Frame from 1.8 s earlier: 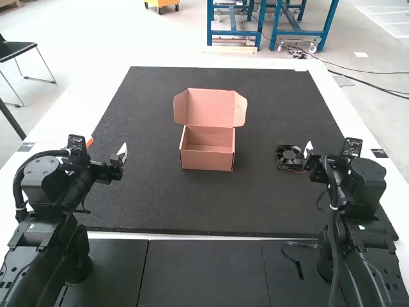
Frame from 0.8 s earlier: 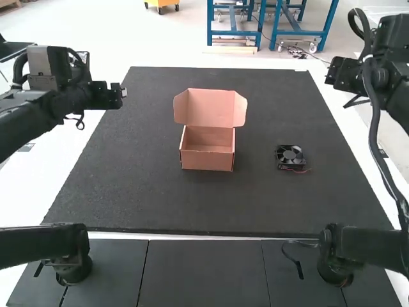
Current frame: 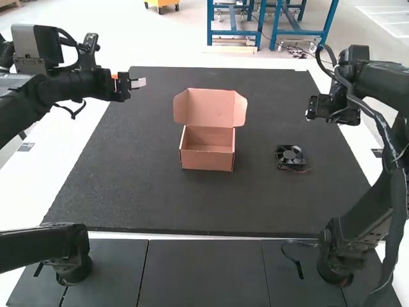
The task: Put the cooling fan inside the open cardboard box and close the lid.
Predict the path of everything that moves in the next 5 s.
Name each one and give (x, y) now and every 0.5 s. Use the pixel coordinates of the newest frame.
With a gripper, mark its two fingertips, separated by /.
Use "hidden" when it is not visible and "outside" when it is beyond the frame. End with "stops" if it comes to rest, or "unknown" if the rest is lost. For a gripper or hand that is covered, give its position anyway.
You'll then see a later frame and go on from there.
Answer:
black cooling fan: (290, 157) (290, 157) (290, 157) (290, 157) (290, 157) (290, 158) (288, 159) (287, 140) (283, 110) (257, 109) (232, 114)
robot's left gripper: (117, 80)/(142, 82) (120, 88)/(144, 91) (119, 87)/(143, 90) (119, 87)/(143, 90) (119, 86)/(143, 89) (117, 82)/(142, 85) (116, 82)/(142, 84) (121, 105)/(145, 106) (124, 114)/(147, 118) (122, 113)/(146, 117) (121, 112)/(145, 116)
robot's right gripper: (310, 119)/(338, 122) (309, 136)/(336, 137) (305, 152)/(330, 152) (303, 154)/(327, 154) (301, 158)/(326, 158) (299, 160)/(315, 161) (300, 160)/(300, 160) (299, 148)/(299, 148) (297, 111)/(297, 111) (279, 103)/(279, 103) (248, 116)/(248, 116)

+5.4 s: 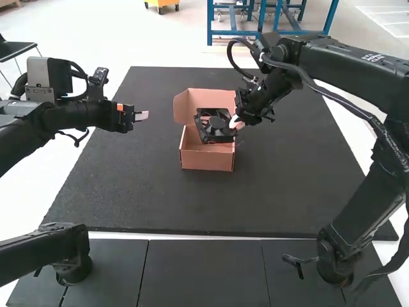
black cooling fan: (215, 125) (206, 130) (201, 136) (202, 135) (207, 134) (207, 138) (207, 141) (208, 145) (208, 143) (207, 143) (208, 152)
robot's left gripper: (119, 109)/(144, 114) (118, 107)/(143, 111) (117, 106)/(142, 109) (117, 106)/(142, 109) (116, 105)/(142, 108) (117, 104)/(142, 108) (117, 103)/(143, 106) stops
robot's right gripper: (233, 127)/(233, 127) (220, 131)/(220, 131) (216, 139)/(216, 139) (217, 137)/(217, 137) (222, 136)/(222, 136) (220, 137)/(220, 137) (221, 140)/(221, 140) (221, 142)/(221, 142) (220, 139)/(220, 139) (219, 136)/(219, 136) (206, 131)/(228, 136)

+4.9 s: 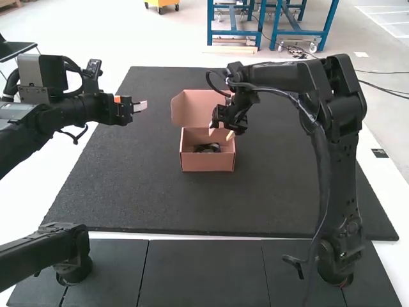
robot's left gripper: (117, 101)/(143, 104) (117, 100)/(142, 102) (117, 101)/(143, 102) (120, 103)/(146, 105) (136, 103)/(161, 106) (135, 105)/(159, 108) (138, 112)/(161, 115) (141, 110)/(165, 113) (150, 108)/(174, 112) stops
robot's right gripper: (211, 133)/(226, 137) (208, 124)/(231, 125) (227, 100)/(250, 99) (238, 111)/(259, 106) (238, 108)/(258, 103) (236, 99)/(257, 95) (234, 97)/(255, 94) (233, 99)/(253, 97) (231, 102)/(251, 101) (230, 108)/(246, 108) (233, 101)/(241, 100)

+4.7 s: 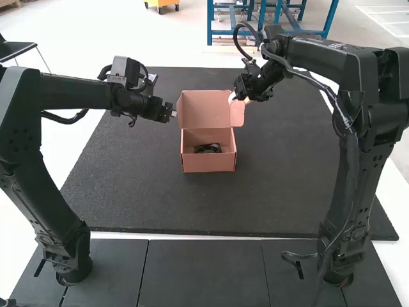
robot's left gripper: (150, 110)/(173, 114) (150, 110)/(173, 114) (150, 110)/(173, 114) (150, 109)/(173, 114) (150, 110)/(173, 114) (150, 105)/(173, 109) (152, 107)/(175, 110) (156, 110)/(179, 114) (156, 114)/(178, 118) (155, 118)/(177, 122) (155, 118)/(177, 122)
robot's right gripper: (231, 102)/(243, 102) (234, 103)/(240, 103) (236, 103)/(236, 103) (237, 107)/(237, 107) (238, 110)/(238, 110) (236, 113)/(236, 113) (234, 116)/(234, 116) (234, 116)/(234, 116) (235, 121)/(235, 121) (239, 125)/(239, 125) (236, 127)/(236, 127)

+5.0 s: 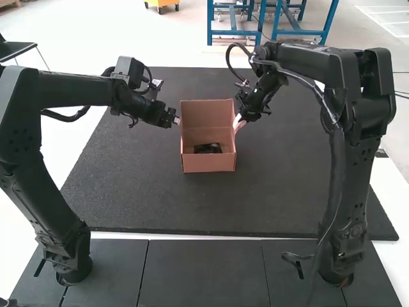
pinkish cardboard box with lid: (208, 136) (208, 137) (208, 139) (209, 140) (209, 140) (209, 141) (209, 141) (209, 144) (209, 148) stops
robot's left gripper: (155, 118)/(177, 122) (155, 118)/(178, 122) (156, 118)/(178, 122) (150, 115)/(172, 119) (142, 106)/(167, 111) (147, 93)/(171, 97) (162, 103)/(186, 109) (163, 109)/(186, 115) (168, 126)/(190, 133) (168, 137)/(190, 144) (169, 139)/(191, 146)
robot's right gripper: (236, 127)/(236, 127) (234, 130)/(234, 130) (237, 136)/(237, 136) (228, 139)/(248, 136) (227, 123)/(248, 120) (231, 90)/(254, 87) (235, 81)/(259, 79) (233, 74)/(257, 73) (232, 78)/(257, 78) stops

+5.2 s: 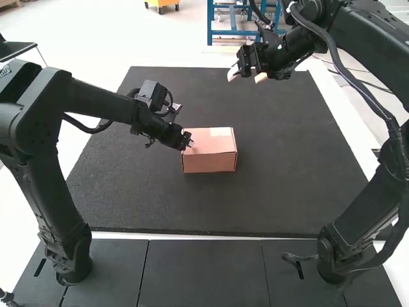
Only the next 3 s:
robot's left gripper: (170, 139)/(191, 146) (158, 88)/(183, 93) (138, 88)/(165, 93) (94, 114)/(125, 116) (86, 132)/(116, 134) (91, 143)/(121, 148) (91, 142)/(122, 152)
robot's right gripper: (231, 78)/(256, 78) (232, 72)/(256, 71) (267, 66)/(294, 69) (282, 99)/(308, 102) (289, 134)/(316, 136) (301, 136)/(331, 137) (312, 148)/(343, 149)

